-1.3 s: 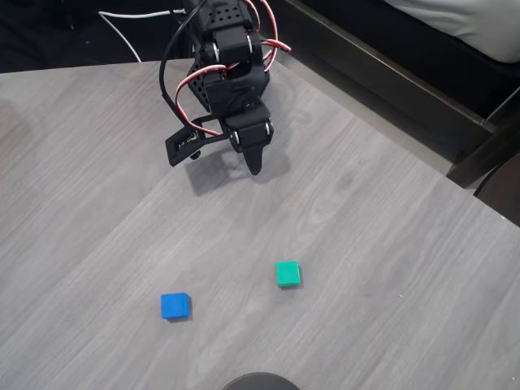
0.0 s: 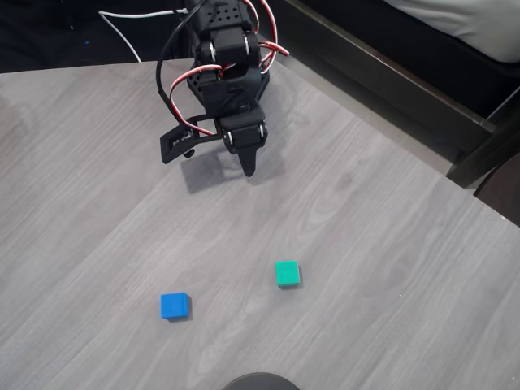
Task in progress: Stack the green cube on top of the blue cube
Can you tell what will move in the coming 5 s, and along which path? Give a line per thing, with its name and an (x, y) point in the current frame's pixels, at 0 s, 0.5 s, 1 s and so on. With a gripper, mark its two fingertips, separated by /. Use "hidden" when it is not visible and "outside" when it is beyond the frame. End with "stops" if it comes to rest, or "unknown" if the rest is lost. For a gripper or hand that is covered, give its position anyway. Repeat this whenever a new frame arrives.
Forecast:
green cube: (287, 273) (287, 273) (287, 273) (287, 273) (287, 273) (288, 273) (288, 272) (268, 278) (200, 290) (167, 296) (170, 301)
gripper: (246, 174)/(246, 174) (243, 174)/(243, 174) (243, 174)/(243, 174) (252, 190)/(259, 209) (270, 223)/(278, 259) (276, 244)/(285, 280) (284, 261)/(292, 296) (276, 270)/(279, 283) (188, 278)/(188, 293) (167, 287)/(165, 301) (174, 292)/(172, 306)

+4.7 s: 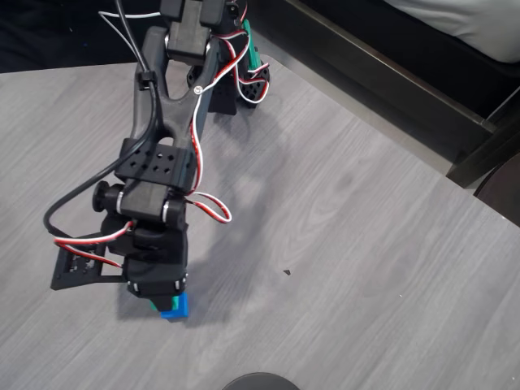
green cube: (165, 297) (173, 303) stops
gripper: (170, 289)/(169, 303) (177, 294)/(176, 308) (176, 295)/(173, 332) (182, 280)/(180, 317) (215, 179)/(222, 213) (233, 163)/(241, 180) (240, 172)/(245, 191) (242, 179)/(245, 193) (243, 175)/(243, 175) stops

